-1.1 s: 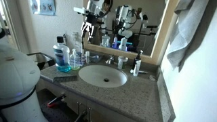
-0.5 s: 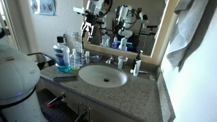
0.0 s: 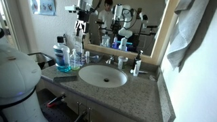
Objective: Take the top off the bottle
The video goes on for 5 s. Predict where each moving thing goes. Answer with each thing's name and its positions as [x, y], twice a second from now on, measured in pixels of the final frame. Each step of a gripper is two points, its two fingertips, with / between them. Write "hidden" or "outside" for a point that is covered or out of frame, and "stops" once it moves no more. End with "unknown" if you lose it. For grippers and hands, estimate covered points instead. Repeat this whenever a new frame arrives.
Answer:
gripper: [84, 39]/[78, 36] [76, 34]/[71, 32] [71, 32]/[66, 30] [66, 34]/[61, 31] [59, 34]/[55, 32] [60, 37]/[57, 35] [63, 39]/[60, 37] [63, 40]/[62, 39] [63, 40]/[62, 38] [65, 38]/[63, 37] [66, 37]/[63, 35]

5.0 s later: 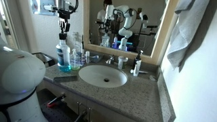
black bottle cap: [63, 36] [60, 32] [64, 31] [67, 31] [71, 37] [72, 42] [72, 48] [72, 54] [73, 57] hidden hidden
gripper: [66, 37]/[63, 35] [64, 32]/[61, 31] [65, 26]/[61, 25] [70, 30]/[66, 29] [75, 38]/[71, 37] [75, 43]/[72, 42] [75, 48]/[71, 46] [75, 54]/[71, 53] [75, 58]/[72, 56] [77, 58]/[71, 56] [78, 56]/[71, 54]

